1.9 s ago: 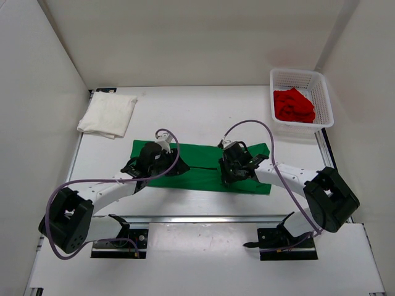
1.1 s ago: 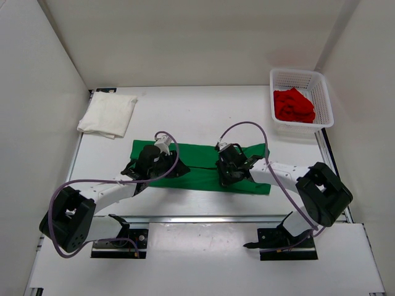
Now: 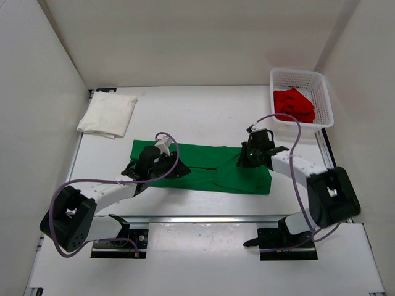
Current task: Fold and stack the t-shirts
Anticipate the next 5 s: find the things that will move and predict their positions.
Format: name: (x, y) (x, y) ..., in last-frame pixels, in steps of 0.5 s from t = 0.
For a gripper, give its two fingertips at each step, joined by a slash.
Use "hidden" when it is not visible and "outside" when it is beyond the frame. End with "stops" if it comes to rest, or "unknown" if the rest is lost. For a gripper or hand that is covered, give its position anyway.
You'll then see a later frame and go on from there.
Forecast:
green t-shirt: (202, 167) (179, 138) (183, 132) (183, 131) (183, 131) (183, 131) (185, 133) (207, 145) (207, 145) (206, 149) (207, 151)
robot's left gripper: (186, 171)/(190, 171) (179, 165)/(185, 164) (163, 163)/(176, 161) (156, 157)/(170, 156) (156, 158)/(171, 157) (158, 160)/(173, 159) (159, 161)/(173, 160) (180, 176)/(188, 178) (166, 189)/(180, 192) (178, 192)/(178, 192) (174, 192)/(174, 192)
robot's right gripper: (237, 165)/(238, 165) (208, 112)/(210, 113) (189, 134)/(195, 132) (167, 169)/(174, 168) (173, 167)/(175, 167) (182, 164)/(188, 165) (176, 164)/(177, 164) (225, 172)/(233, 174) (223, 198)/(231, 199) (223, 200)/(224, 200) (223, 192)/(224, 193)

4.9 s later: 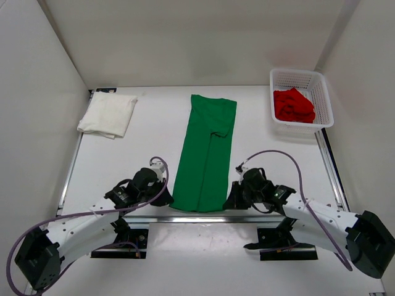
green t-shirt: (206, 155) (209, 138) (209, 132) (209, 131) (208, 135) (206, 137) (206, 138) (206, 138) (206, 138) (207, 144) (208, 141)
robot's left gripper: (173, 199)/(173, 199) (188, 136)/(188, 136) (187, 132)/(188, 132) (186, 137)/(191, 136) (188, 160)/(192, 160) (180, 157)/(187, 156) (175, 172)/(183, 170) (177, 170)/(184, 169) (183, 170)/(183, 170) (175, 186)/(175, 186) (185, 121)/(185, 121)
robot's right gripper: (224, 206)/(225, 206) (232, 147)/(233, 147) (233, 140)/(234, 140) (233, 137)/(235, 137) (209, 145)/(210, 145) (208, 129)/(209, 130) (226, 164)/(227, 164) (229, 166)/(234, 167) (226, 171)/(227, 171) (224, 199)/(225, 199) (234, 132)/(235, 132)

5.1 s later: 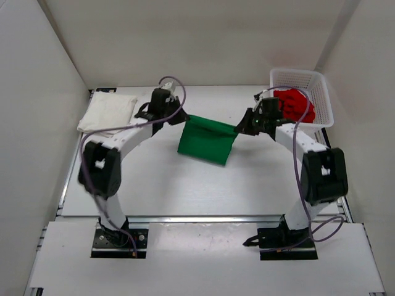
green t-shirt: (208, 139) (210, 137) (210, 137) (204, 144) (203, 144) (201, 145) (202, 145) (205, 143) (188, 126) (117, 95) (108, 108)
robot's left gripper: (188, 118)/(188, 118) (182, 115)/(187, 112) (196, 146)/(199, 145) (196, 143)/(200, 142) (186, 130)/(188, 128) (175, 124)/(186, 116) (168, 153)/(178, 149) (185, 147)/(187, 146) (184, 108)/(184, 108) (100, 119)/(108, 106) (119, 126)/(131, 114)
robot's right gripper: (235, 130)/(236, 130) (234, 117)/(240, 119) (221, 123)/(222, 124) (221, 116)/(222, 116) (223, 148)/(223, 148) (223, 146)/(224, 147) (219, 150)/(227, 152) (221, 159)/(228, 161) (221, 157)/(228, 159) (218, 161)/(225, 162) (216, 160)/(232, 161)

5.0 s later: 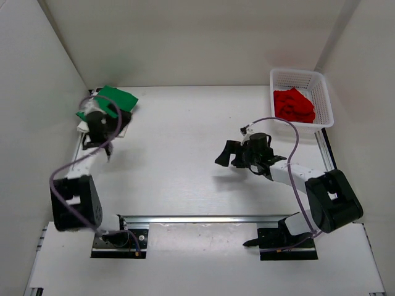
robot's left gripper: (120, 126)/(131, 114) (169, 141)/(186, 139) (178, 135)/(195, 136) (187, 128)/(204, 133) (194, 123)/(210, 129) (189, 125)/(204, 128) (186, 126)/(186, 126) (197, 134)/(197, 134) (197, 161)/(203, 162) stops
robot's right gripper: (216, 160)/(232, 161) (233, 132)/(253, 133) (229, 130)/(249, 128) (227, 130)/(247, 127) (227, 130)/(248, 127) (228, 129)/(248, 126) (227, 118)/(228, 118) (234, 112)/(237, 112) (281, 94)/(287, 96) (287, 104)/(294, 107) (285, 102)/(286, 103)

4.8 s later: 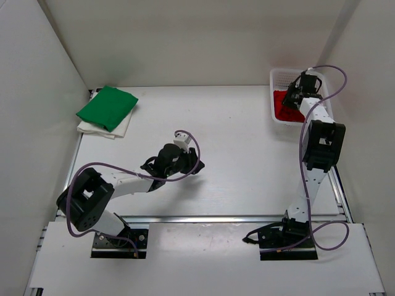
red t-shirt: (293, 106) (295, 101) (258, 92) (208, 153) (197, 175) (199, 175) (199, 175) (199, 175) (201, 118) (201, 96) (197, 128)
robot's left gripper: (198, 163)/(204, 164) (199, 161)/(203, 161) (179, 148)/(184, 147) (160, 143)/(166, 141) (169, 160)/(174, 160) (166, 172)/(168, 172) (166, 177)/(170, 177) (171, 175)/(171, 175) (159, 100)/(159, 100) (111, 60)/(111, 60) (124, 164)/(135, 154)
robot's right gripper: (284, 103)/(289, 105) (291, 85)/(292, 86) (259, 15)/(261, 14) (248, 62)/(249, 62) (238, 98)/(239, 98) (247, 102)/(248, 102) (246, 101)/(247, 101) (246, 100)/(247, 101) (247, 52)/(248, 52) (263, 41)/(264, 41) (238, 176)/(246, 177)

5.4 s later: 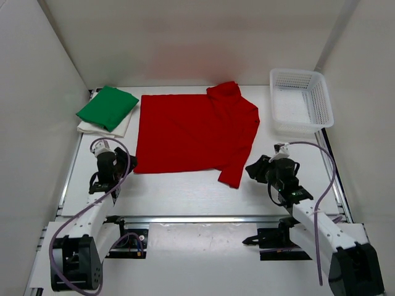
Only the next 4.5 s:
red t-shirt: (197, 133) (197, 133) (197, 133) (197, 133) (197, 133) (197, 133) (199, 131) (202, 132) (203, 146) (204, 142)
robot's left gripper: (127, 164)/(135, 158) (130, 166)/(136, 162) (134, 168)/(140, 164) (134, 171)/(139, 168) (131, 174)/(137, 169) (133, 171)/(137, 168) (133, 158)/(133, 158) (124, 149)/(124, 149) (127, 160)/(127, 160) (127, 146)/(127, 146)
robot's right gripper: (247, 168)/(252, 169) (227, 163)/(232, 162) (219, 181)/(225, 178) (219, 177)/(223, 175) (225, 169)/(226, 169) (229, 162)/(230, 162) (248, 151)/(249, 151) (269, 168)/(270, 169) (255, 192)/(256, 193) (268, 155)/(269, 156)

